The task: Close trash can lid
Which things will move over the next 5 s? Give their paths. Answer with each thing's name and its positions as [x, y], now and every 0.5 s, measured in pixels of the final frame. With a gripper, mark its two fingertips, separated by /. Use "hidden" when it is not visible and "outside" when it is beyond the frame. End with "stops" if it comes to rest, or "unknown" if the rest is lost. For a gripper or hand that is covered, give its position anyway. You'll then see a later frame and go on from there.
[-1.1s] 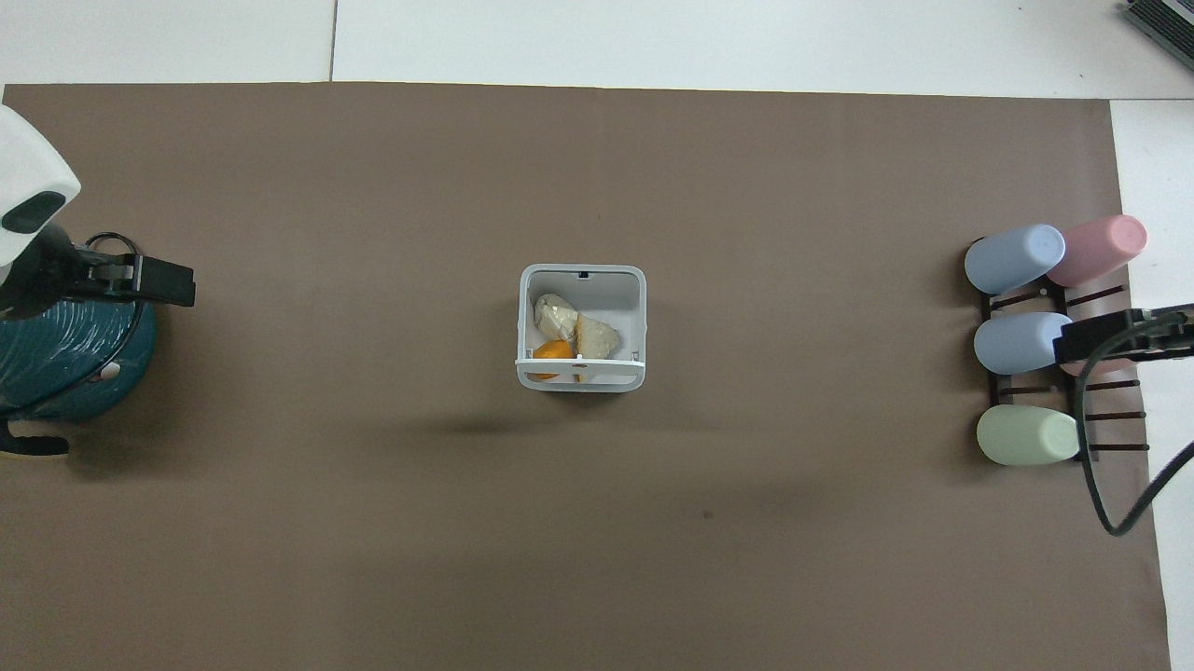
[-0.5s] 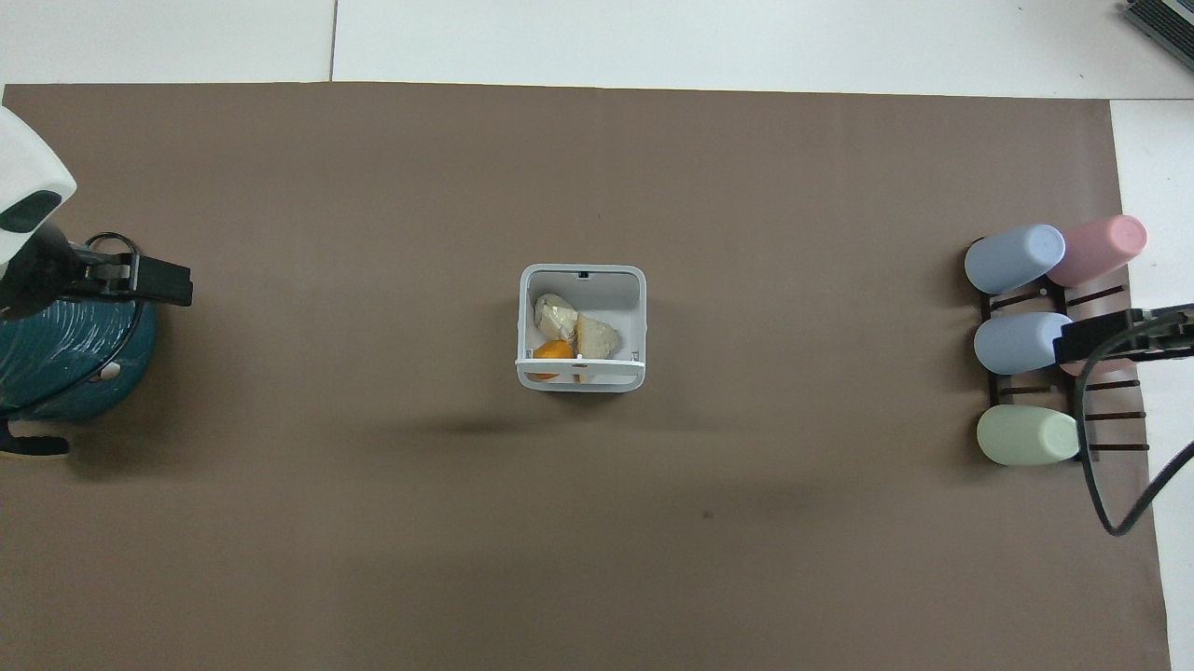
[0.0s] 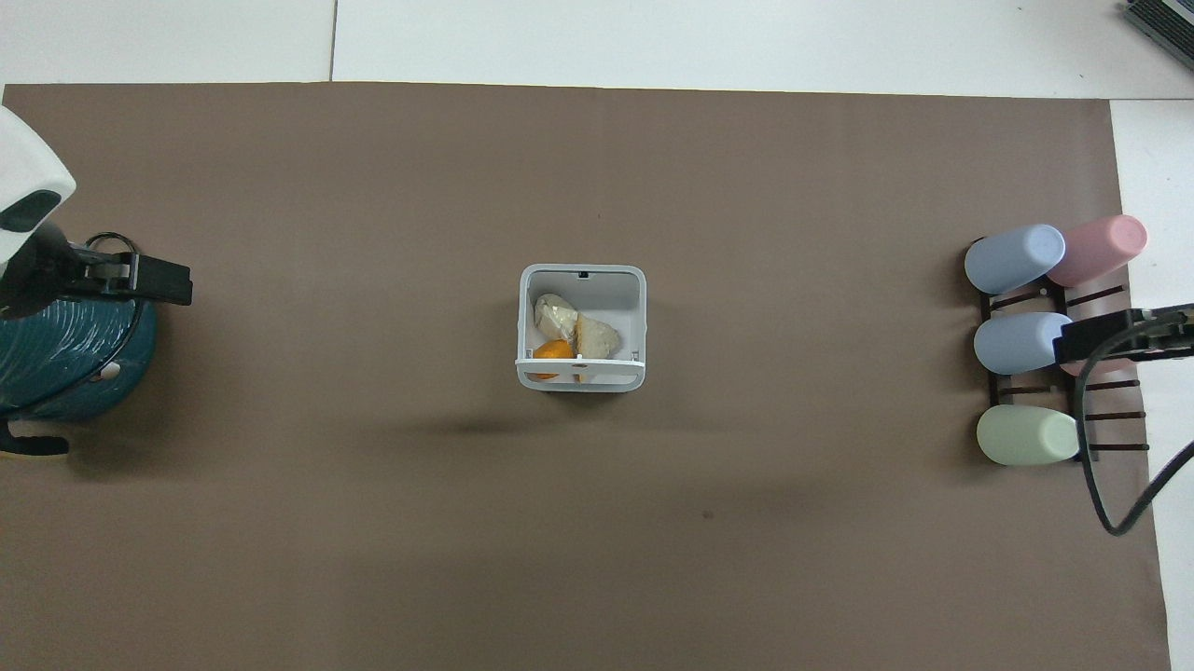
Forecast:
white trash can lid: [580, 373] [580, 373] [580, 373] [580, 373] [580, 373] [580, 373] [580, 373] [580, 372] [581, 366] [582, 354] [582, 339]
robot's left gripper: [181, 291]/[78, 288] [181, 289]/[77, 286] [189, 289]/[85, 285] [191, 289]/[87, 285] [247, 293]/[144, 289] [400, 313]/[303, 321] [505, 364]/[488, 365] [541, 357]/[539, 358] [549, 350]/[548, 350] [568, 312]/[567, 313] [565, 293]/[563, 294]

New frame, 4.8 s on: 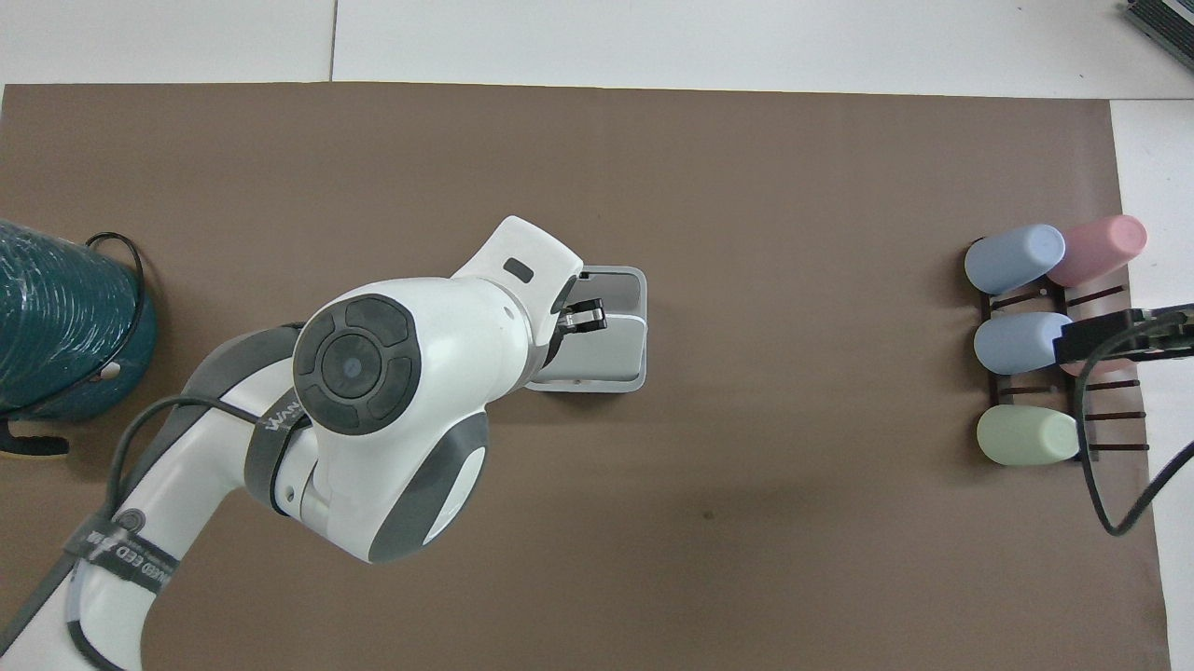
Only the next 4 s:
robot's left gripper: [565, 305]/[564, 305] [569, 285]/[568, 285] [572, 281]/[571, 281] [573, 279]/[572, 279] [574, 276]/[573, 277] [573, 267]/[572, 268] [460, 260]/[459, 260] [212, 280]/[211, 280] [159, 300]/[124, 302]

